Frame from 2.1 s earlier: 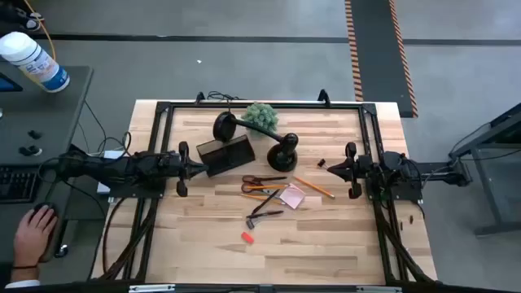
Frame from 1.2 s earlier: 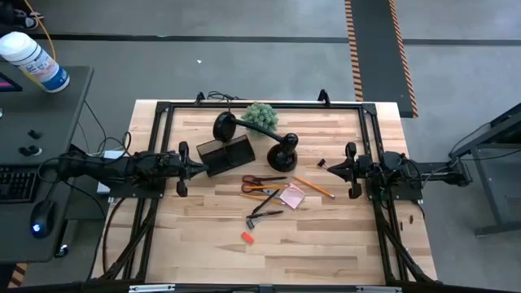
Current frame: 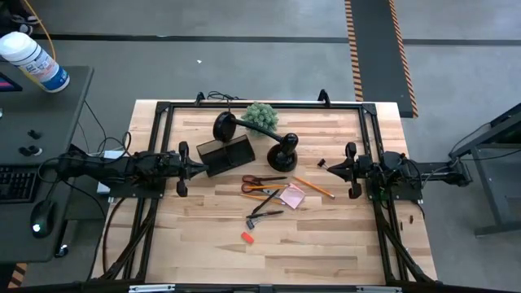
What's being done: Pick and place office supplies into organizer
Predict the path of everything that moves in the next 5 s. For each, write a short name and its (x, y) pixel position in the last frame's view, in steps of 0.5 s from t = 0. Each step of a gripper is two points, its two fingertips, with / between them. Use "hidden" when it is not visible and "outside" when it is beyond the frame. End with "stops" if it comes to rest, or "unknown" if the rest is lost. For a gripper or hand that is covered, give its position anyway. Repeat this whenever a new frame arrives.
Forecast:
robot's left gripper: (209, 168)/(209, 168) (209, 168)/(209, 168) (209, 167)/(209, 168) (209, 166)/(209, 166) (209, 166)/(209, 166) (207, 161)/(207, 161) (206, 157)/(206, 157) stops
robot's right gripper: (327, 170)/(327, 169) (327, 170)/(327, 169) (327, 170)/(327, 169) (327, 169)/(327, 169) (327, 166)/(327, 166) (327, 152)/(328, 149) (332, 144)/(334, 142) (328, 158)/(330, 156) (327, 162)/(329, 160) stops

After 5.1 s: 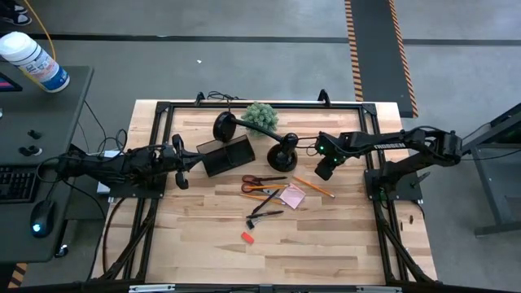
robot's left gripper: (206, 156)/(206, 156) (206, 156)/(206, 156) (206, 156)/(206, 156) (206, 156)/(206, 156) (206, 156)/(206, 156) (206, 156)/(206, 156) (206, 156)/(206, 156) (206, 157)/(206, 157) (207, 171)/(207, 171) (204, 188)/(204, 188) (204, 188)/(204, 188)
robot's right gripper: (325, 164)/(326, 162) (325, 164)/(327, 161) (325, 165)/(326, 162) (326, 167)/(328, 165) (326, 167)/(326, 167) (326, 166)/(326, 166) (307, 168)/(307, 168) (275, 164)/(275, 164) (242, 165)/(242, 165) (223, 163)/(223, 163) (221, 160)/(221, 160)

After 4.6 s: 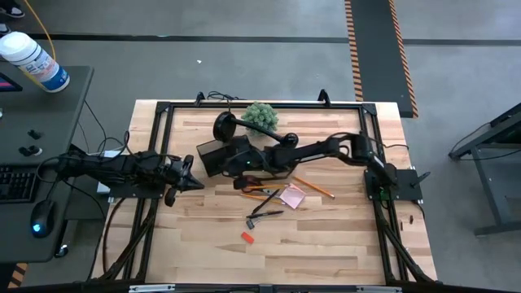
robot's left gripper: (204, 188)/(204, 188) (204, 188)/(204, 188) (204, 188)/(204, 188) (204, 188)/(204, 188) (204, 188)/(204, 188) (206, 183)/(206, 183) (207, 172)/(207, 172) (208, 169)/(208, 169) (219, 169)/(219, 169) (241, 177)/(241, 178) (257, 182)/(257, 182)
robot's right gripper: (221, 162)/(221, 162) (221, 160)/(221, 160) (222, 164)/(222, 159) (246, 179)/(244, 174) (264, 186)/(262, 182) (273, 177)/(273, 172) (279, 186)/(280, 180) (284, 188)/(284, 183) (288, 184)/(289, 179) (306, 185)/(308, 180) (317, 187)/(319, 182)

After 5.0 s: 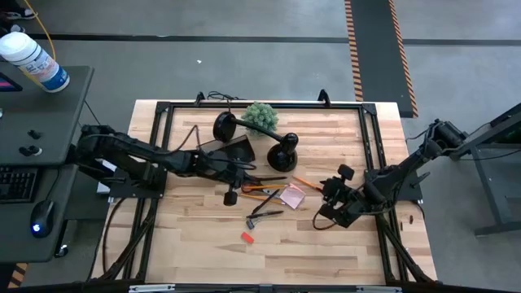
robot's left gripper: (257, 182)/(257, 182) (276, 188)/(276, 188) (283, 186)/(282, 191) (281, 182)/(281, 191) (281, 182)/(281, 190) (281, 183)/(282, 191) (282, 184)/(282, 192) (282, 182)/(282, 189) (282, 184)/(282, 185) (280, 175)/(280, 176) (258, 150)/(258, 151)

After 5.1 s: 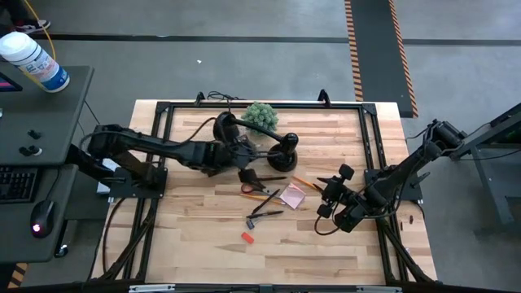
robot's left gripper: (254, 147)/(254, 147) (239, 130)/(239, 130) (226, 126)/(226, 126) (222, 122)/(222, 122) (227, 125)/(227, 125) (227, 129)/(228, 129) (227, 132)/(227, 132) (227, 133)/(230, 135) (226, 125)/(232, 130) (239, 144)/(241, 150) (240, 183)/(240, 188)

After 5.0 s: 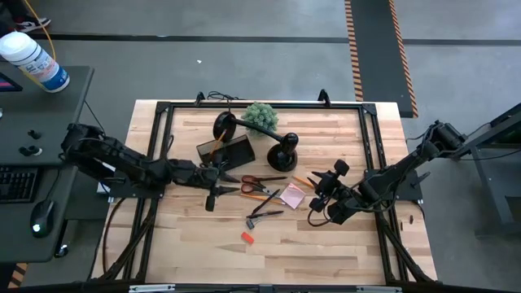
black pen: (265, 202) (265, 202) (265, 202) (265, 202) (265, 202) (265, 202) (266, 202) (266, 201) (266, 197) (264, 186) (266, 169)
robot's left gripper: (240, 183)/(240, 188) (249, 193)/(248, 199) (245, 193)/(245, 198) (243, 192)/(243, 197) (242, 192)/(242, 197) (242, 192)/(242, 197) (242, 191)/(242, 197) (242, 191)/(242, 196) (242, 191)/(242, 196) (242, 188)/(243, 193) (236, 185)/(236, 190)
robot's right gripper: (307, 176)/(311, 172) (293, 184)/(294, 179) (282, 192)/(281, 187) (277, 198)/(275, 194) (277, 196)/(274, 191) (276, 195)/(274, 191) (276, 195)/(273, 191) (275, 197)/(273, 192) (274, 194)/(274, 193) (278, 184)/(278, 183) (285, 165)/(285, 164)

